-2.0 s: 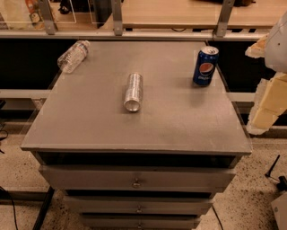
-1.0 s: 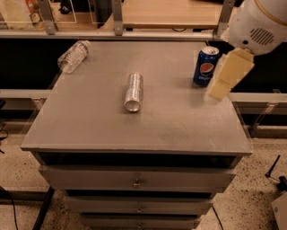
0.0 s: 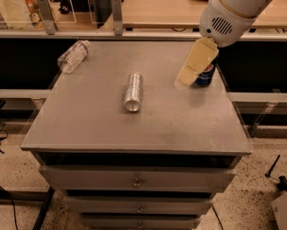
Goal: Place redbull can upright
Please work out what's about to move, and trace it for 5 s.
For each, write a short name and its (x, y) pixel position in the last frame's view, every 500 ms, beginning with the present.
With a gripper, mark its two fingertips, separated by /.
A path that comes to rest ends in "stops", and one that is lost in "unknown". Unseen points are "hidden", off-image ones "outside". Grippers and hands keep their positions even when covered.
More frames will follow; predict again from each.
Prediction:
robot gripper: (179, 86)/(204, 31) (158, 92)/(183, 40) (137, 98)/(163, 48) (121, 99)/(151, 55) (113, 91)/(157, 58) (112, 86)/(161, 60) (111, 80)/(164, 61) (110, 81)/(164, 64) (109, 82)/(163, 67) (106, 86)/(160, 73) (108, 89)/(157, 76)

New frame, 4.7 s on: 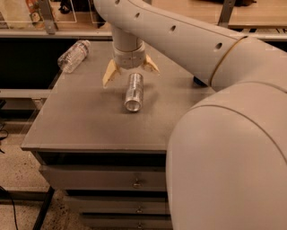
silver and blue Red Bull can: (134, 92) (134, 92) (134, 92) (134, 91) (134, 91) (134, 92) (137, 91) (143, 88) (146, 84) (147, 82) (148, 80)
robot gripper: (105, 87)/(159, 75) (109, 90)/(156, 76) (121, 91)/(146, 82) (123, 90)/(142, 84) (124, 90)/(140, 84) (124, 89)/(139, 84) (126, 88)/(141, 82) (131, 82)/(146, 76) (133, 77)/(148, 71) (133, 72)/(148, 66) (133, 69)/(148, 63)

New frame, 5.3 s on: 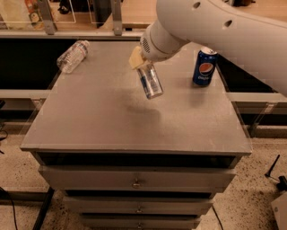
silver and blue Red Bull can: (148, 79) (151, 79) (152, 80) (151, 72) (152, 64) (158, 62) (156, 62) (163, 65) (170, 63) (172, 61) (175, 62)
robot gripper: (134, 67)/(148, 61) (137, 67)/(149, 60) (136, 67)/(148, 61) (135, 59)/(148, 53) (136, 51)/(148, 45) (145, 49)/(154, 43) (143, 48)/(152, 42) (151, 51)/(158, 45) (160, 50)/(167, 44) (163, 49)/(171, 42) (166, 50)/(174, 43)

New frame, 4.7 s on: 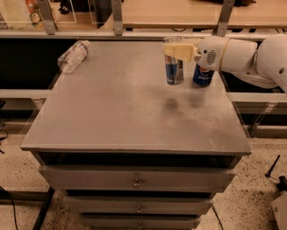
silver and blue Red Bull can: (174, 61) (176, 62) (179, 65) (182, 69) (186, 74) (190, 74) (193, 74) (197, 75) (199, 77) (200, 79) (199, 80)
robot gripper: (165, 49)/(172, 42) (166, 51)/(174, 43) (170, 54)/(178, 46) (174, 58)/(182, 50) (178, 62)/(187, 53) (183, 62)/(192, 53) (188, 64)/(197, 54) (192, 66)/(202, 56) (195, 70)/(204, 59) (196, 74)/(204, 62) (194, 79)/(201, 64)

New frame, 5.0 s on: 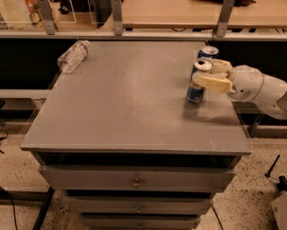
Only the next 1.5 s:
robot gripper: (194, 79)/(201, 64) (197, 87)/(203, 62) (200, 95)/(204, 60) (202, 101)/(204, 58)

